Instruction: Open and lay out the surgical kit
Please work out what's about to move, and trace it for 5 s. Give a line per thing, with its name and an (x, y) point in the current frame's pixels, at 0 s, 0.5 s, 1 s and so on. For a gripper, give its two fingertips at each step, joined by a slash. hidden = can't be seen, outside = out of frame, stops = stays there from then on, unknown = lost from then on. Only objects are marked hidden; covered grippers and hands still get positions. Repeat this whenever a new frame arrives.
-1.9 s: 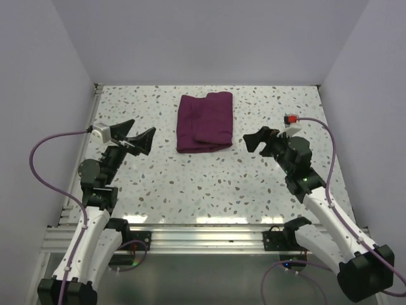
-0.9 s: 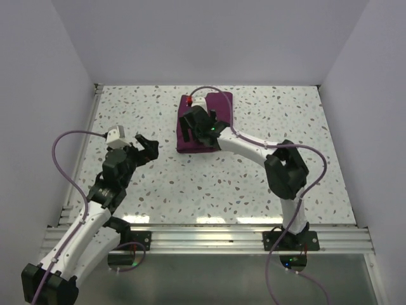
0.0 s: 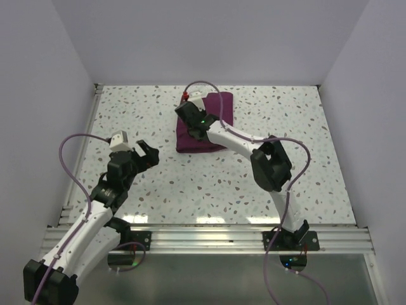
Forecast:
purple cloth wrap: (205, 123) (216, 124) (221, 125) (223, 126) (223, 126) (223, 126) (223, 126) (220, 127) (204, 132) stops
robot's left gripper: (138, 157)/(157, 150) (141, 157)/(160, 151) (183, 138)/(204, 138) (201, 140)/(220, 145) (194, 142)/(213, 144) (204, 141)/(205, 141) (202, 128)/(207, 129) (194, 134)/(195, 134) (130, 147)/(145, 136) (140, 141)/(153, 132) (151, 134)/(154, 132)
robot's right gripper: (205, 123)/(205, 123) (267, 132)/(267, 132) (258, 139)/(276, 143) (271, 127)/(292, 135) (273, 129)/(294, 138) (273, 128)/(294, 138) (270, 130)/(291, 139) (269, 130)/(290, 138) (262, 131)/(282, 137) (259, 127)/(280, 132) (259, 126)/(280, 132)

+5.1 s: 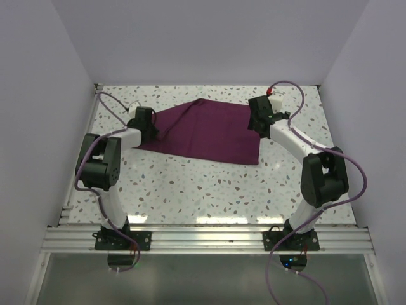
purple cloth wrap: (204, 132) (198, 131) (194, 130) stops
robot's left gripper: (152, 133)/(154, 132) (153, 114)/(153, 114) (127, 112)/(135, 102) (119, 122)/(128, 112) (130, 138)/(130, 138) (133, 144)/(133, 144) (129, 149)/(129, 149) (129, 152)/(129, 152) (128, 152)/(131, 150) (127, 151)/(131, 147) (117, 128)/(123, 121)
robot's right gripper: (259, 126)/(280, 132) (259, 126)/(279, 131) (257, 129)/(278, 133) (253, 122)/(272, 127) (253, 122)/(270, 128) (253, 117)/(267, 122) (257, 117)/(264, 119) (262, 118)/(262, 118) (265, 115)/(265, 115) (258, 113)/(258, 113) (232, 142)/(232, 142)

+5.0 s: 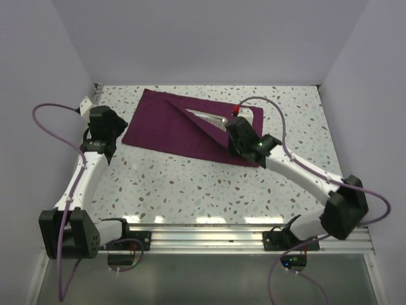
purple cloth wrap: (195, 128) (189, 152) (190, 157) (190, 158) (191, 159) (191, 159) (191, 159) (192, 160) (194, 159) (198, 157) (200, 156)
robot's left gripper: (115, 127)/(122, 120) (107, 135)/(114, 128) (113, 143)/(120, 136) (135, 122)/(140, 119) (137, 107)/(142, 104) (144, 106)/(146, 105) (131, 102)/(140, 96) (135, 99)/(141, 96) (145, 99)/(145, 99) (141, 104)/(141, 104) (129, 101)/(137, 94)
robot's right gripper: (232, 146)/(232, 146) (262, 186)/(262, 186) (253, 188)/(273, 192) (247, 136)/(266, 144) (253, 113)/(269, 120) (254, 110)/(257, 112) (254, 110)/(254, 110) (253, 109)/(253, 109) (252, 104)/(252, 104) (254, 100)/(254, 100) (257, 92)/(271, 102)

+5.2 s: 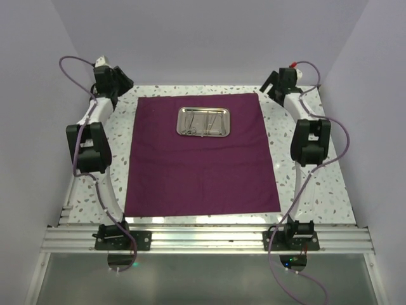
robot's left gripper: (125, 87)/(133, 82) (165, 123)/(171, 121) (166, 141)/(172, 140) (161, 145)/(167, 144) (160, 145)/(167, 144) (161, 148)/(168, 147) stops
robot's right gripper: (263, 90)/(278, 100) (219, 87)/(239, 91) (198, 120)/(209, 119) (198, 119)/(206, 117) (200, 123)/(206, 122) (200, 123)/(208, 122) (198, 124)/(215, 120) (196, 123)/(208, 120) (204, 123)/(209, 121) (205, 123)/(210, 122) (207, 124)/(207, 124)

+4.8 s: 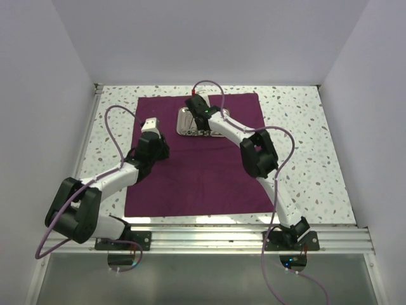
steel tweezers: (206, 124) (208, 124) (214, 125) (251, 184) stops
robot's left gripper: (162, 148)/(168, 147) (162, 149)/(169, 148) (164, 149)/(170, 149) (166, 149)/(172, 148) (166, 148)/(172, 147) (168, 149)/(174, 148) (169, 155)/(173, 155) (157, 165)/(174, 164) (155, 164)/(171, 162) stops
robot's right gripper: (205, 125)/(210, 124) (208, 122)/(208, 122) (232, 124)/(233, 124) (248, 179)/(248, 179) (240, 188)/(262, 190) (219, 149)/(242, 149) (208, 119)/(226, 121) (210, 121)/(225, 123) (215, 125)/(222, 126) (217, 125)/(227, 126) (218, 120)/(224, 121)

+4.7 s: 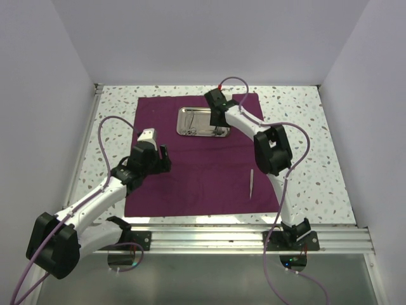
steel tweezers: (218, 126) (218, 126) (218, 126) (220, 128) (227, 135) (237, 154) (246, 182) (248, 187) stops
robot's left gripper: (154, 163)/(170, 162) (154, 163)/(169, 162) (154, 163)/(169, 162) (154, 163)/(169, 162) (154, 163)/(169, 162) (155, 164)/(170, 162) (155, 165)/(170, 164) (155, 165)/(170, 164) (154, 166)/(170, 165) (154, 174)/(168, 174) (155, 173)/(169, 172)
robot's right gripper: (218, 124)/(226, 125) (218, 119)/(222, 119) (218, 122)/(220, 122) (219, 122)/(219, 122) (225, 115)/(225, 115) (235, 157)/(235, 157) (248, 179)/(248, 179) (239, 186)/(255, 186) (217, 147)/(234, 147) (193, 125)/(203, 125) (195, 122)/(204, 123)

